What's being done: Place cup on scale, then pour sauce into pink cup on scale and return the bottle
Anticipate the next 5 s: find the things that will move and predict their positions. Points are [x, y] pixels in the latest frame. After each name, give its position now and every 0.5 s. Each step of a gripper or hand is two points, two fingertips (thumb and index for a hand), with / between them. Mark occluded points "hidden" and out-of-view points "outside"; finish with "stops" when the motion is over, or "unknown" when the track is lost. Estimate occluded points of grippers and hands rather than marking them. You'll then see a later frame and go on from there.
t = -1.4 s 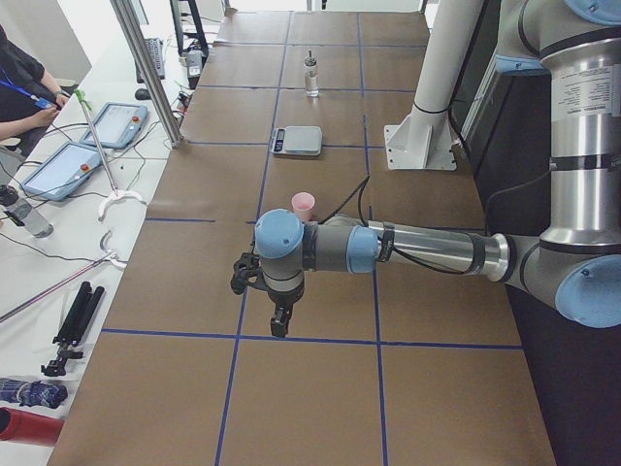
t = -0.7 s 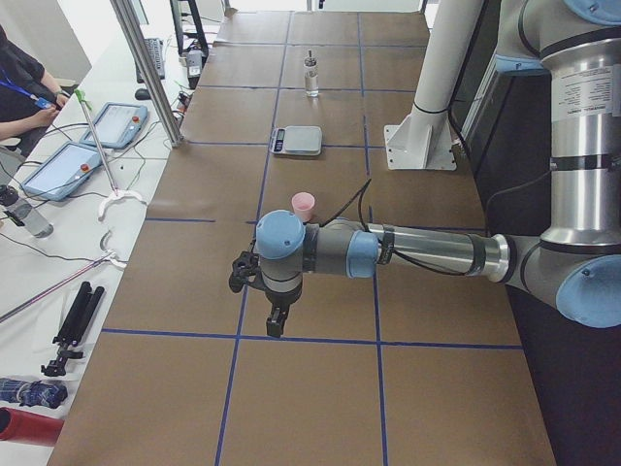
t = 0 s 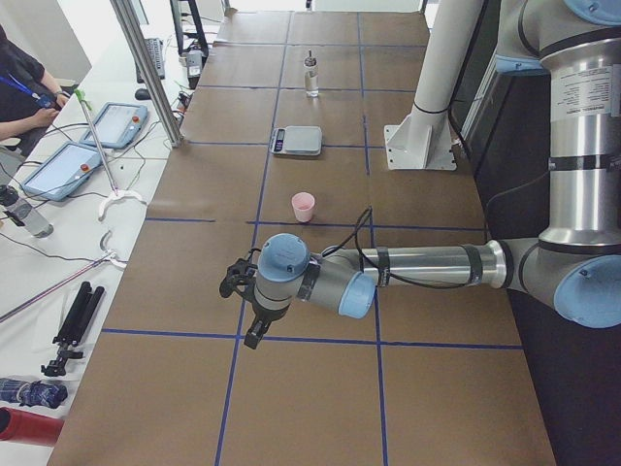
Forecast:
pink cup: [303, 207] [303, 207] [303, 207] [303, 207] [303, 207] [303, 207] [303, 207] [305, 202] [306, 189] [304, 165] [301, 140]
left gripper: [249, 348]/[255, 341] [247, 301]/[252, 295] [244, 254]/[249, 248] [242, 207]/[245, 202] [262, 209]/[265, 203] [283, 211]/[285, 205] [303, 214]/[305, 206] [306, 207]/[307, 201] [307, 193]/[308, 188] [304, 167]/[305, 162] [302, 141]/[302, 136]

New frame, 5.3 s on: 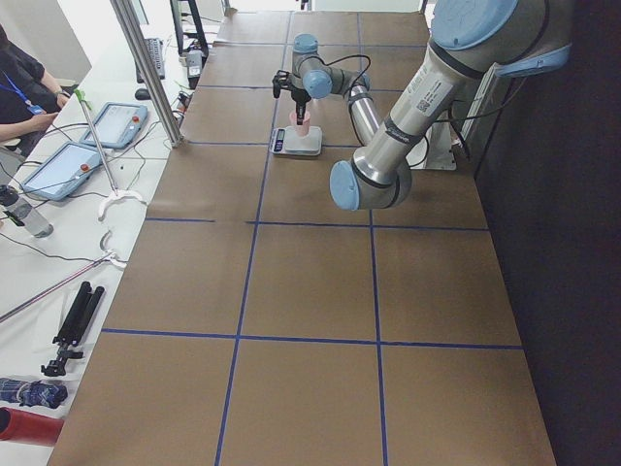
left gripper: [300, 124]/[300, 119] [300, 127]/[300, 122] [301, 130]/[301, 125] [286, 148]/[287, 141] [267, 168]/[271, 161] [248, 194]/[253, 186] [222, 280]/[227, 270] [231, 302]/[237, 292] [241, 321]/[245, 313] stops
right gripper: outside outside outside outside outside [310, 10]/[309, 7] [319, 27]/[317, 23] [327, 39]/[324, 33] [334, 51]/[331, 44] [332, 63]/[329, 54] [330, 75]/[327, 64]
human hand on the right: [60, 104]/[66, 108] [60, 104]/[66, 108] [60, 104]/[65, 108] [57, 102]/[62, 107] [54, 100]/[59, 106] [50, 98]/[56, 106] stops

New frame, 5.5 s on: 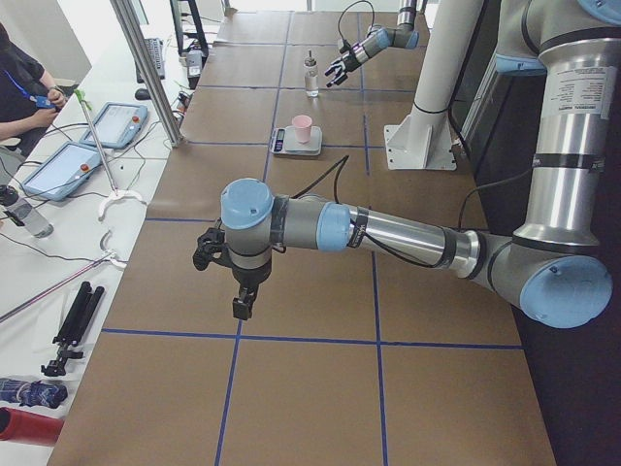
clear glass sauce bottle: [310, 76] [310, 76] [310, 76] [310, 76] [310, 76] [310, 76] [310, 76] [310, 76] [309, 72] [307, 68] [304, 64]
right gripper: [328, 85]/[325, 74] [324, 83]/[321, 71] [319, 81]/[317, 69] [316, 80]/[314, 67] [313, 81]/[311, 68] [310, 81]/[308, 69] [308, 80]/[307, 70] [306, 79]/[306, 71] [304, 76]/[304, 67] [303, 73]/[302, 63] [300, 70]/[299, 58]
human hand on the left: [51, 109]/[58, 112] [39, 94]/[45, 99] [26, 79]/[33, 85] [15, 69]/[22, 76] [9, 71]/[15, 77] [10, 73]/[17, 80] [15, 72]/[23, 81] [21, 71]/[29, 81] [29, 78]/[37, 88] [37, 87]/[44, 94] [29, 82]/[36, 90]

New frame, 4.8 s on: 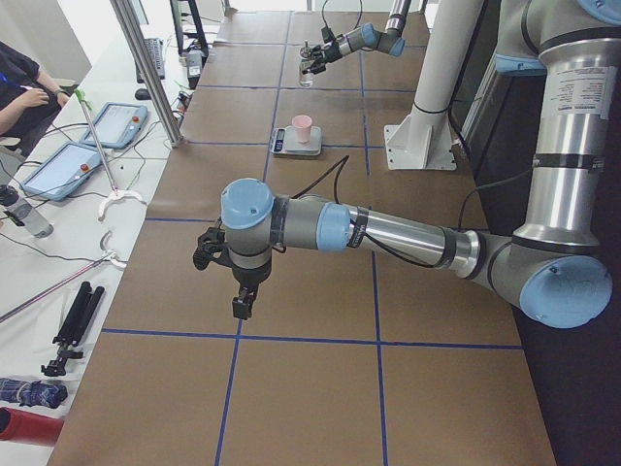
clear glass sauce bottle: [306, 66] [302, 62] [299, 62] [296, 62] [295, 74] [297, 79] [298, 83] [299, 86] [297, 87] stops
right gripper: [302, 72]/[301, 61] [298, 68]/[297, 54] [295, 69]/[296, 51] [292, 71]/[295, 48] [290, 85]/[291, 64] [292, 90]/[291, 70] [294, 93]/[292, 73] [296, 96]/[293, 77] [293, 97]/[290, 78] stops
human hand on the left: [42, 91]/[49, 98] [12, 71]/[19, 79] [17, 77]/[24, 85] [25, 86]/[32, 94] [46, 96]/[55, 103] [45, 95]/[54, 101] [42, 92]/[51, 98] [40, 90]/[49, 97] [44, 95]/[52, 101] stops
human hand on the right: [60, 101]/[65, 106] [60, 101]/[65, 106] [60, 101]/[65, 106] [60, 101]/[65, 106] [60, 102]/[65, 107] [60, 102]/[65, 106] [60, 101]/[65, 106] [58, 101]/[63, 106] [45, 98]/[50, 105] [32, 96]/[37, 105] [23, 90]/[28, 100]

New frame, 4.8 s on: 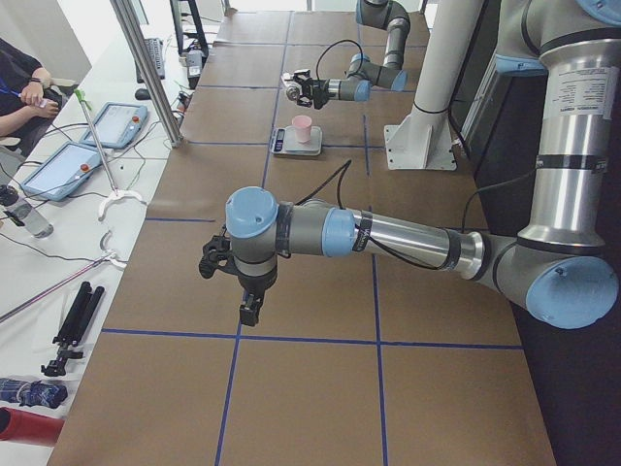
human hand on the left: [49, 102]/[57, 107] [37, 91]/[46, 97] [25, 80]/[34, 87] [17, 74]/[26, 81] [19, 80]/[27, 88] [15, 87]/[23, 96] [26, 87]/[33, 95] [36, 87]/[44, 94] [44, 88]/[51, 94] [46, 91]/[54, 97] [49, 94]/[56, 100]
human hand on the right: [24, 95]/[29, 105] [20, 84]/[26, 94] [16, 73]/[22, 83] [17, 66]/[22, 76] [29, 72]/[32, 84] [42, 89]/[51, 95] [49, 93]/[57, 99] [56, 96]/[62, 102] [60, 99]/[66, 104] stops

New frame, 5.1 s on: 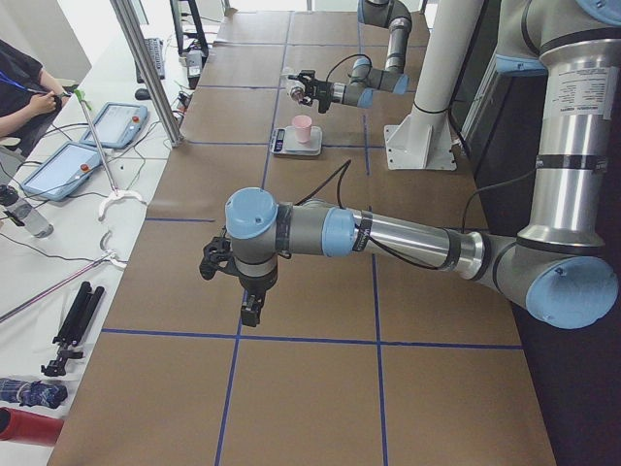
clear glass sauce bottle: [294, 86] [302, 92] [305, 93] [307, 94] [309, 93] [309, 85] [309, 77] stops
right gripper: [292, 99]/[288, 77] [298, 100]/[297, 80] [301, 100]/[300, 83] [304, 100]/[303, 85] [306, 99]/[306, 85] [305, 90]/[305, 78] [304, 81]/[304, 71] stops
human hand on the left: [49, 94]/[56, 100] [50, 96]/[58, 101] [49, 91]/[58, 97] [47, 86]/[57, 93] [45, 83]/[55, 90] [40, 88]/[49, 96] [36, 94]/[43, 102] [33, 92]/[41, 99] [35, 82]/[44, 88] [28, 72]/[36, 79] [8, 65]/[14, 71]

